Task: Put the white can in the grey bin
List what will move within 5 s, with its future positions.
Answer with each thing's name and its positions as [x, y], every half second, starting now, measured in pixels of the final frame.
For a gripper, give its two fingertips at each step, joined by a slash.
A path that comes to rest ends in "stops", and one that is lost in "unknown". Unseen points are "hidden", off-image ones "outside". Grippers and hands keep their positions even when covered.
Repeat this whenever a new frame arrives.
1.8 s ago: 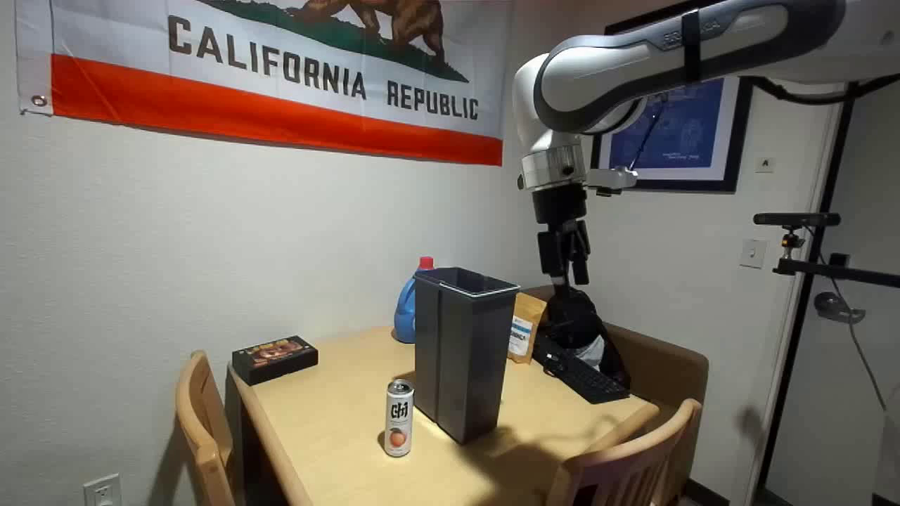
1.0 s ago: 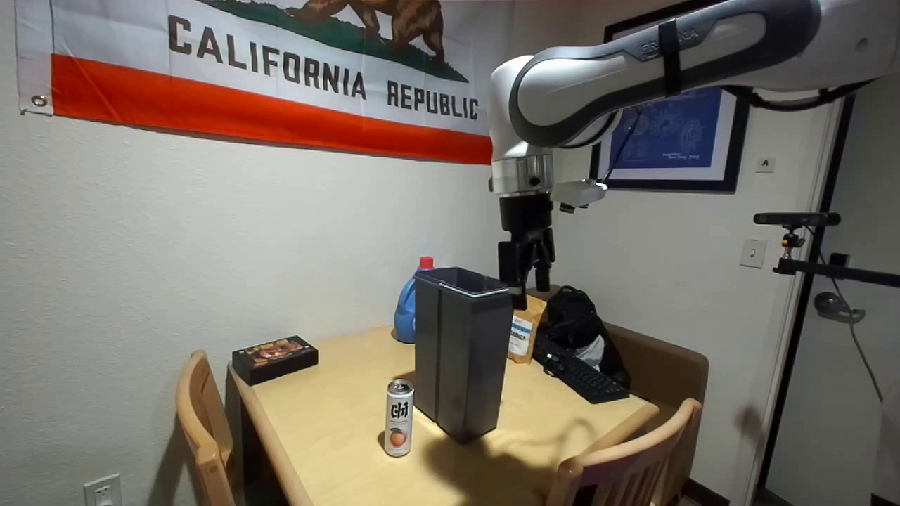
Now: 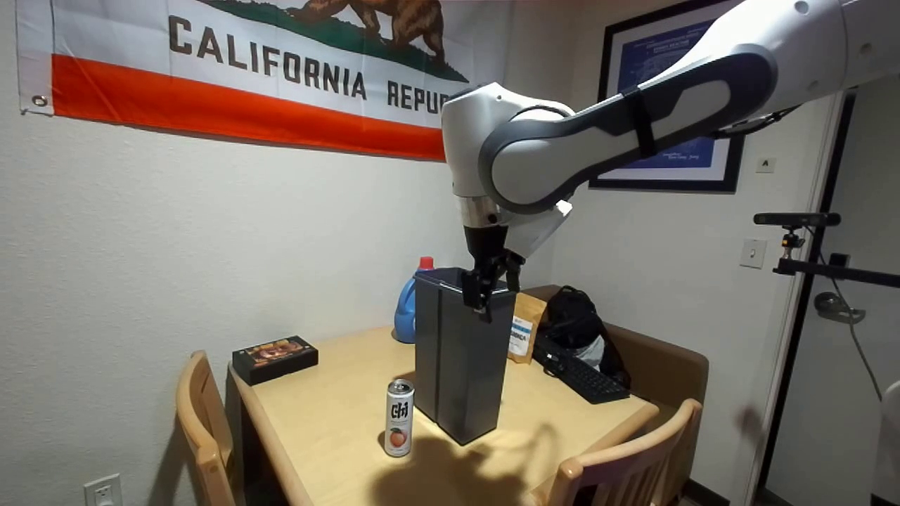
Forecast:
gripper: [511, 291]/[486, 319] [497, 302]/[471, 332] [475, 328]/[446, 360] [456, 346]/[428, 377] [450, 357]/[428, 391] [463, 343]/[459, 377] [449, 335]/[463, 360] [443, 340]/[458, 365] [427, 357]/[441, 374] [440, 357]/[452, 372] [422, 356]/[434, 374]

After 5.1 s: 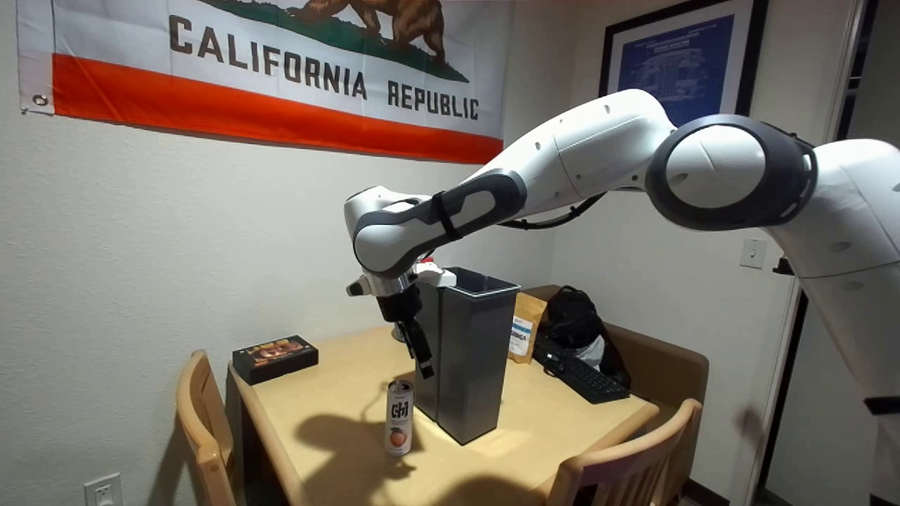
white can: [399, 417] [399, 417] [399, 417] [399, 417] [399, 417] [399, 417] [397, 414] [384, 382] [392, 318] [411, 287] [431, 261]
gripper: [416, 358]/[428, 376] [412, 366]/[424, 386] [403, 358]/[415, 378] [400, 368]/[412, 388] [397, 376]/[409, 396] [398, 392]/[409, 408] [397, 390]/[406, 403] [383, 361]/[393, 375] [391, 297]/[402, 311] [405, 249]/[417, 264] [425, 221]/[436, 238]

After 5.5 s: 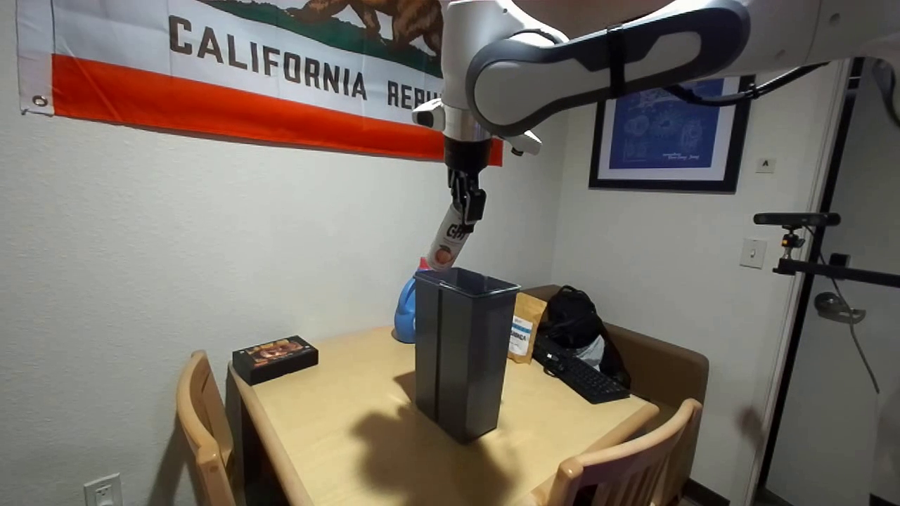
white can: [450, 238] [468, 239] [482, 247] [489, 264] [491, 278] [480, 291] [474, 298] hidden hidden hidden hidden
gripper: [456, 213]/[465, 230] [475, 217]/[481, 233] [491, 226]/[495, 240] [497, 246]/[500, 259] [499, 260]/[500, 271] [490, 279]/[489, 289] [483, 287]/[480, 296] [480, 280]/[476, 292] [481, 263]/[476, 276] [481, 230]/[480, 244] [448, 237]/[455, 258]

